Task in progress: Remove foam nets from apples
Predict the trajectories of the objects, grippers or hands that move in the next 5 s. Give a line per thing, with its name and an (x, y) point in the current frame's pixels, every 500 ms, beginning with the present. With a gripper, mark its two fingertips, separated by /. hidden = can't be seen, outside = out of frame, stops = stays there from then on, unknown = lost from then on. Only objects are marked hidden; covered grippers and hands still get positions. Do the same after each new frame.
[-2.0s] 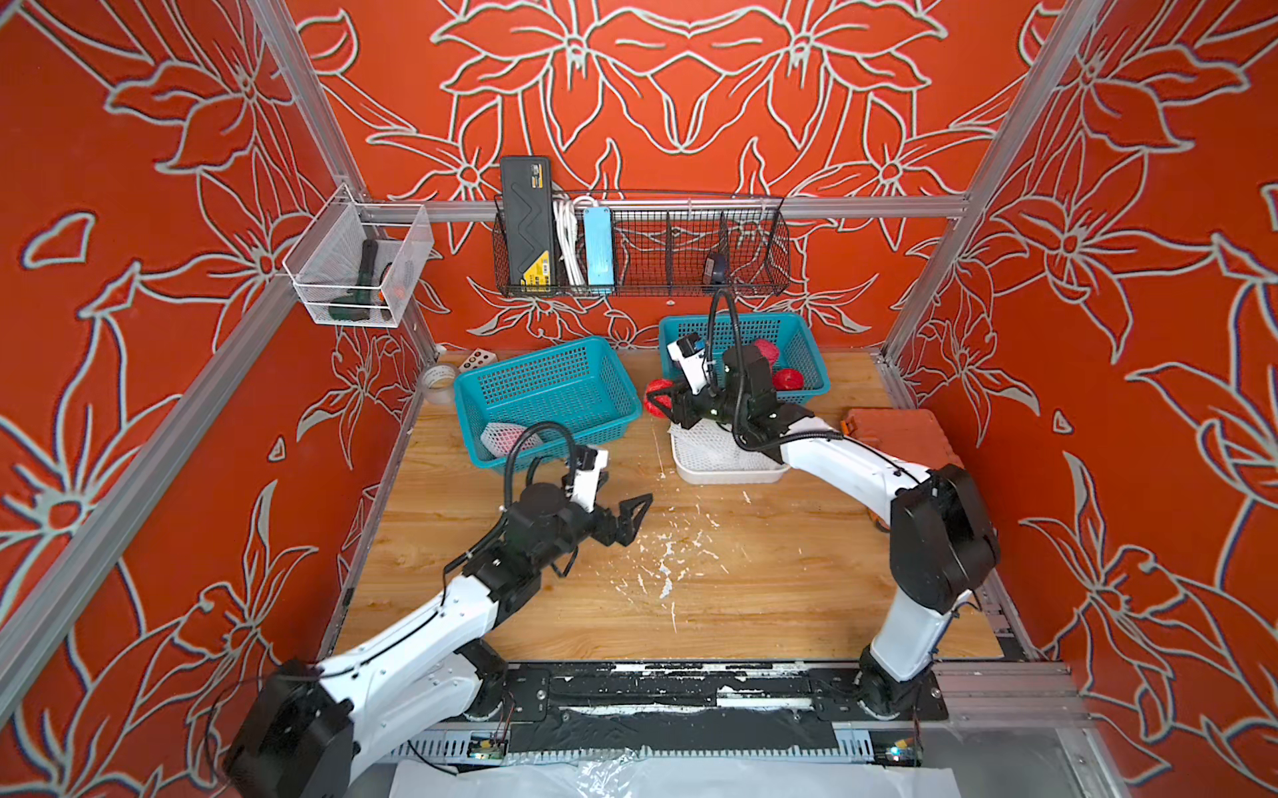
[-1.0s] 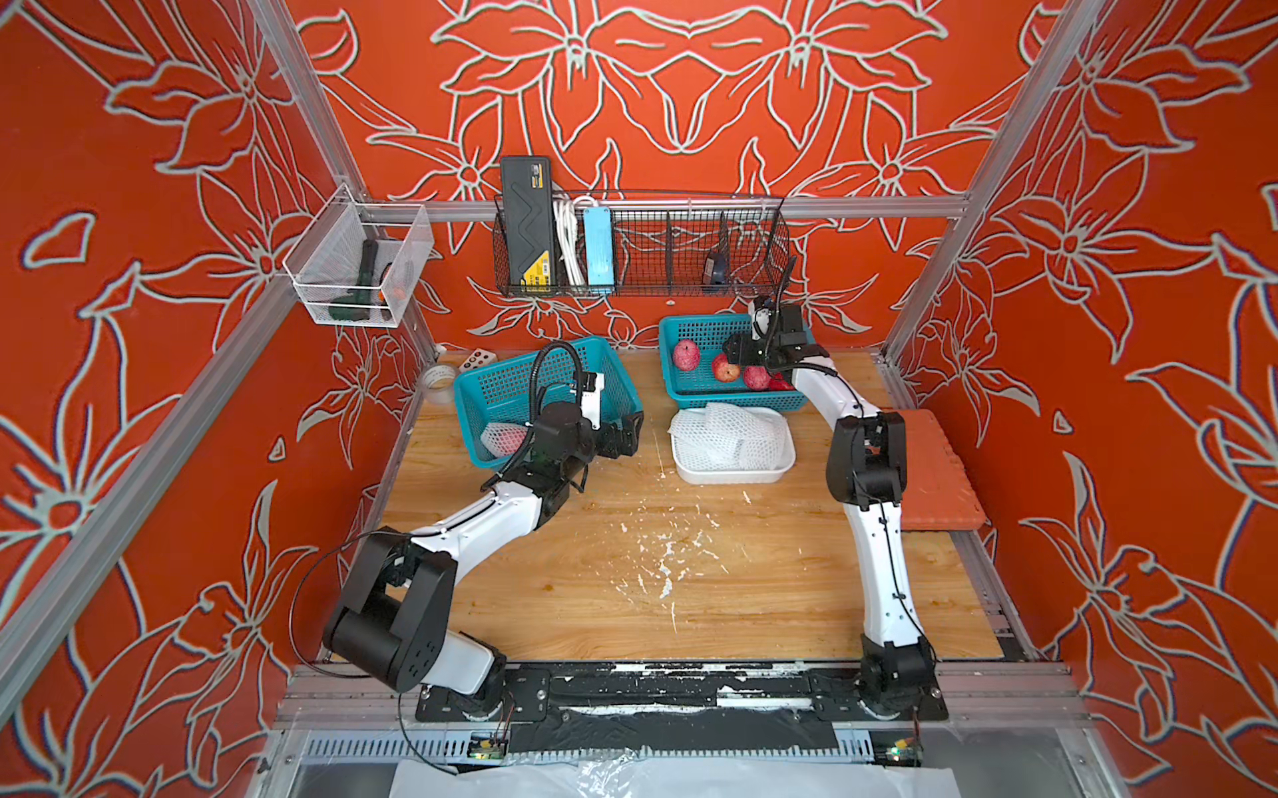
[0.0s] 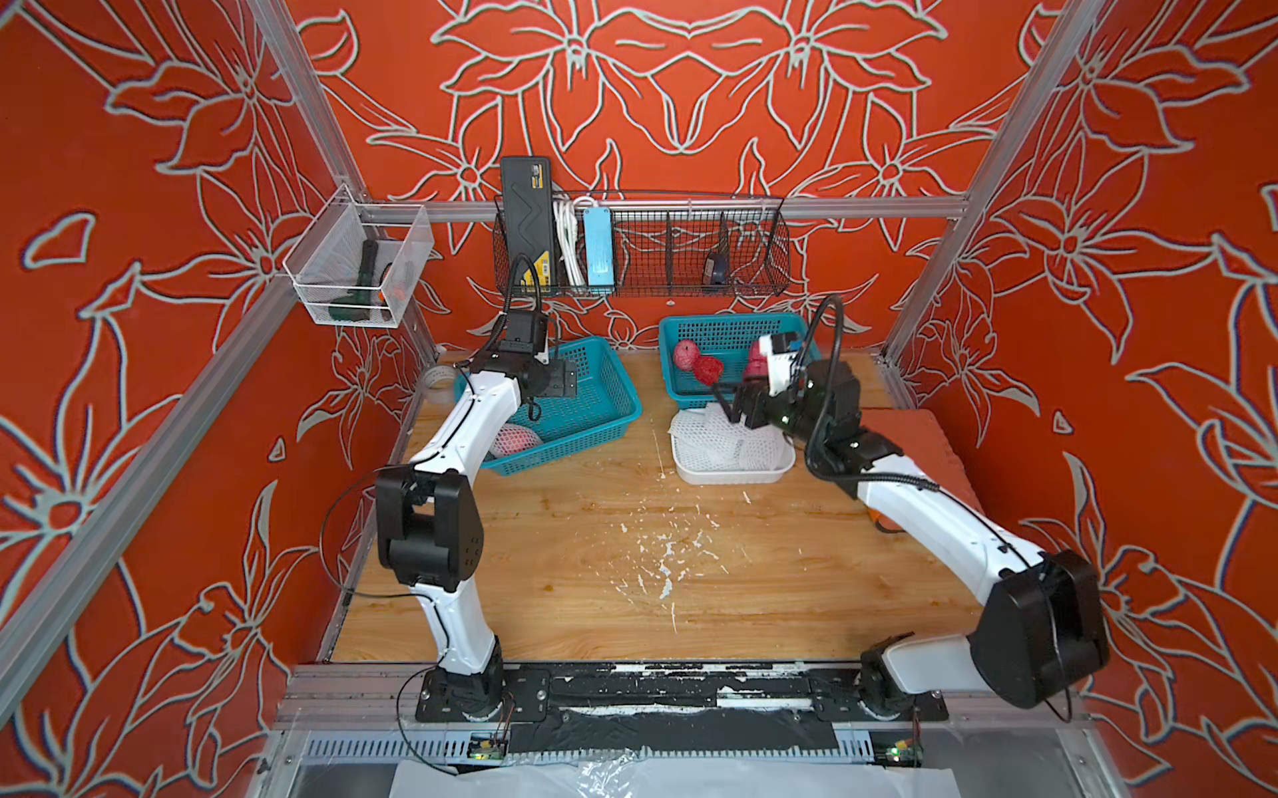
pink-red apple: (511, 439) (511, 439) (511, 439) (511, 440) (513, 443) (513, 443) (558, 469) (602, 496) (647, 523) (655, 526) (662, 529)
white foam net: (509, 439) (509, 439) (509, 439) (509, 440) (511, 443) (511, 443) (556, 469) (602, 495) (647, 521) (653, 523) (659, 525)
left gripper: (575, 369)/(571, 389) (564, 389)/(556, 411) (555, 407)/(545, 429) (552, 424)/(534, 442) (547, 433)/(525, 447) (547, 433)/(525, 447) (586, 461)/(567, 479) (626, 489)/(609, 512) (665, 517)/(651, 545) (666, 505)/(653, 536) (668, 494)/(654, 528)
right gripper: (711, 389)/(727, 417) (686, 476)/(708, 507) (682, 485)/(705, 515) (681, 483)/(705, 515) (683, 481)/(705, 513) (683, 481)/(705, 513) (697, 478)/(716, 512) (711, 475)/(728, 511) (725, 473)/(739, 511) (711, 467)/(729, 504) (697, 461)/(719, 497)

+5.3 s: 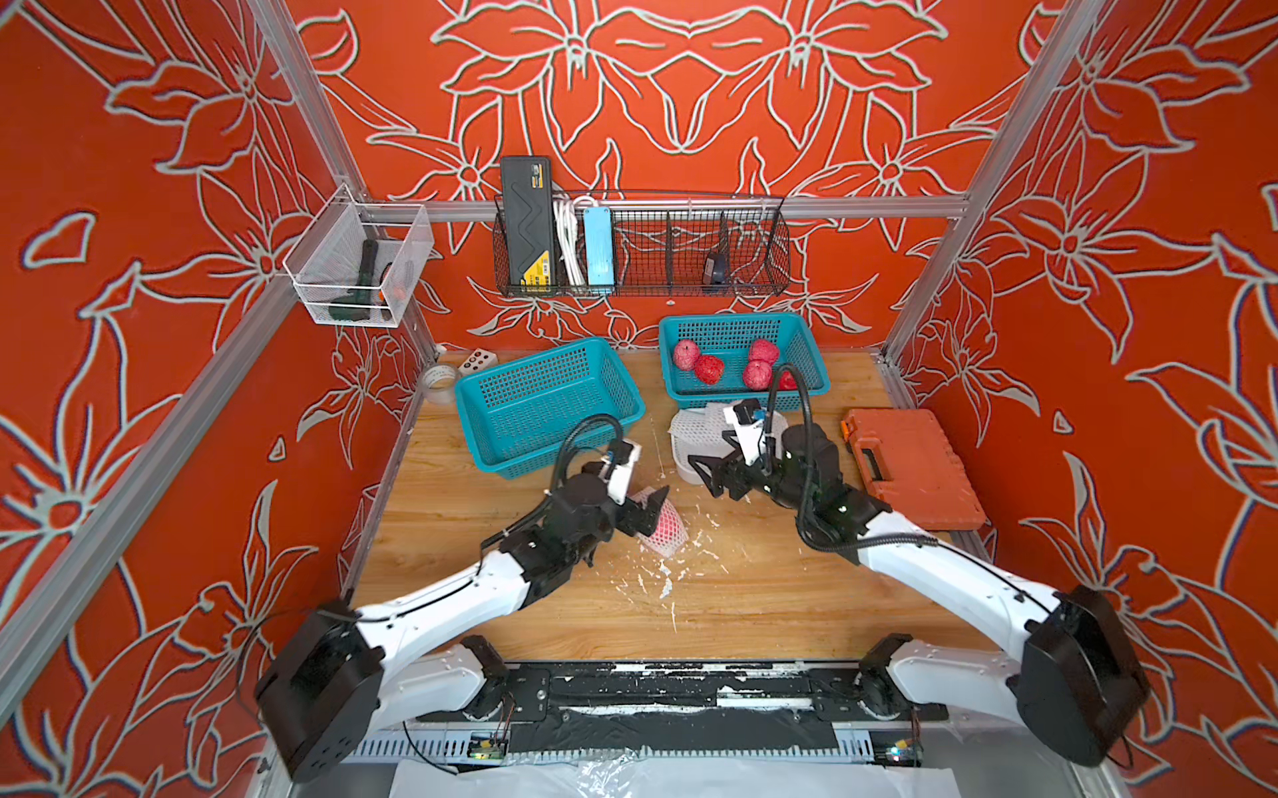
white foam net: (663, 527) (665, 521) (665, 521) (665, 522) (657, 518) (649, 508) (651, 500) (653, 493) (655, 478) (703, 412) (732, 421)
left gripper: (669, 487)/(655, 523) (597, 485)/(593, 507) (599, 493)/(595, 513) (599, 495)/(595, 515) (602, 489)/(597, 510) (607, 483)/(601, 504) (613, 484)/(606, 504) (616, 482)/(608, 502) (619, 474)/(611, 496) (672, 422)/(662, 442) (731, 396)/(717, 416)
right gripper: (689, 457)/(713, 493) (635, 487)/(659, 505) (625, 497)/(648, 521) (622, 494)/(644, 516) (627, 490)/(644, 507) (634, 484)/(647, 497) (641, 476)/(651, 488) (645, 465)/(653, 477) (645, 452)/(653, 462) (705, 379)/(712, 390) (739, 391)/(748, 403)

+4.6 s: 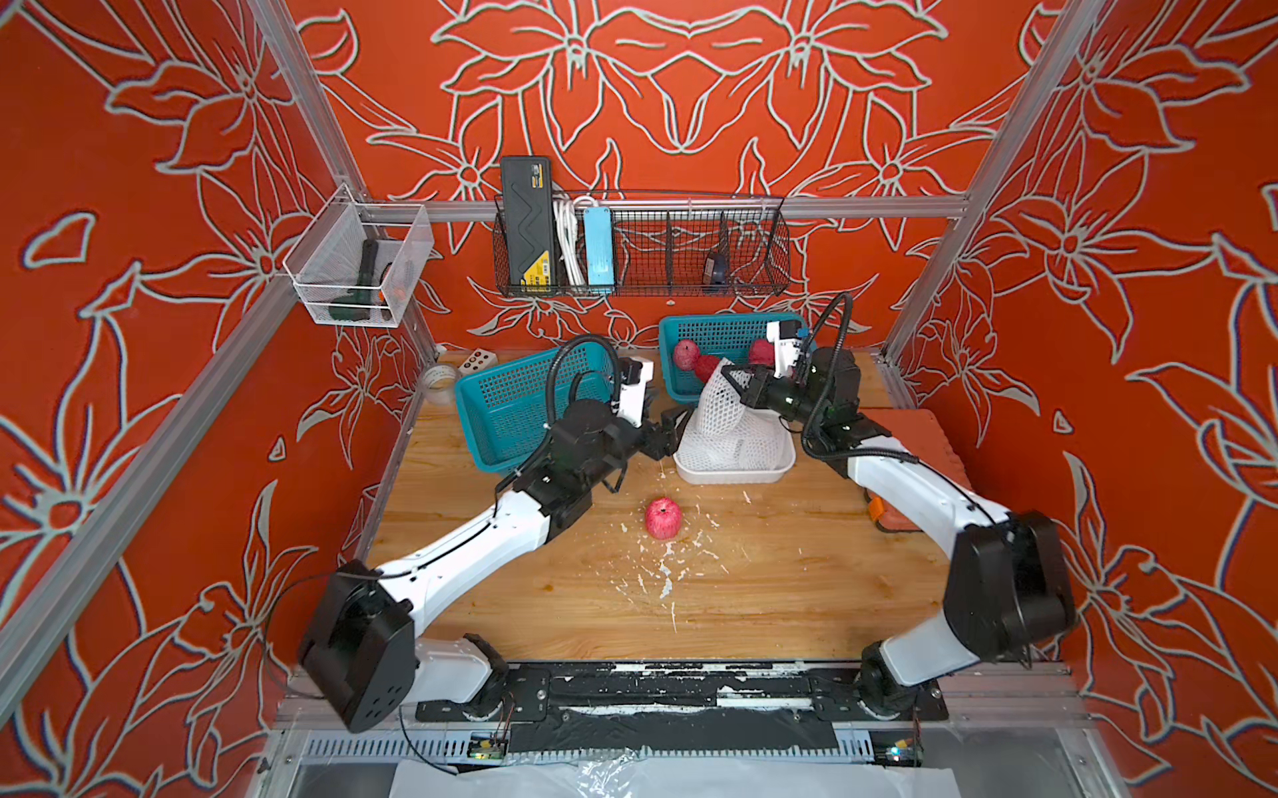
pink-red apple: (663, 519) (663, 519) (663, 519) (663, 519) (663, 519) (663, 519) (663, 519) (663, 519) (663, 519) (660, 516) (696, 417)
white foam net: (719, 403) (735, 425) stops
left gripper: (691, 409)/(679, 429) (741, 393)/(727, 413) (741, 412)/(725, 434) (741, 430)/(723, 454) (743, 429)/(725, 454) (735, 422)/(718, 448) (726, 415)/(711, 442) (686, 457)/(673, 484) (630, 539)/(618, 565) (631, 549)/(617, 575) (665, 488)/(649, 516)
right gripper: (723, 367)/(729, 379) (743, 397)/(753, 409) (751, 399)/(761, 415) (760, 401)/(770, 420) (781, 378)/(787, 409) (770, 393)/(780, 426) (759, 408)/(773, 444) (720, 463)/(741, 496) (658, 526)/(684, 552) (648, 518)/(672, 539) (687, 416)/(706, 442)

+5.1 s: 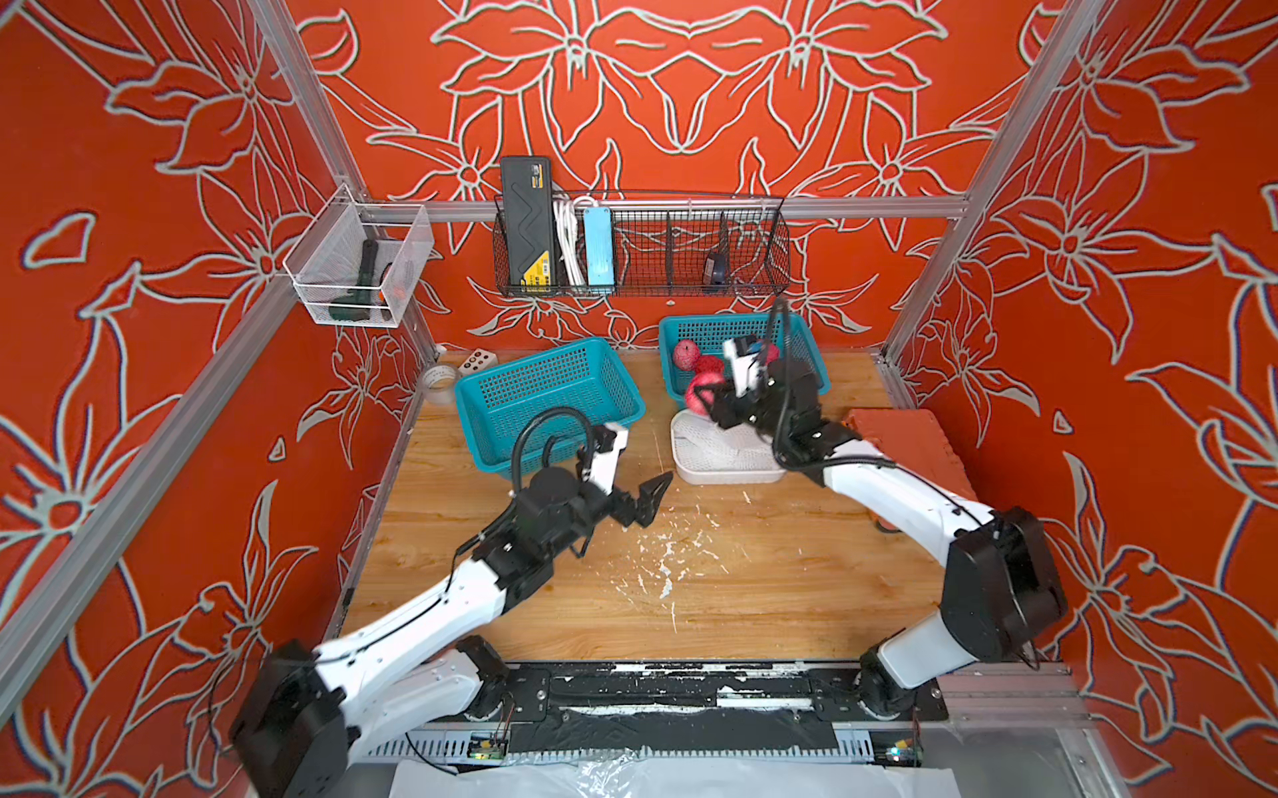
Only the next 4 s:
pink-red apple: (705, 393) (767, 376) (774, 370) (754, 367) stops
left gripper: (673, 473)/(657, 501) (720, 438)/(702, 464) (710, 425)/(695, 447) (635, 447)/(629, 472) (555, 470)/(562, 492) (538, 480)/(544, 500) (544, 473)/(549, 493) stops
right gripper: (697, 391)/(715, 419) (765, 366)/(770, 387) (774, 347)/(779, 368) (795, 324)/(798, 352) (801, 420)/(798, 453) (815, 458)/(811, 487) stops

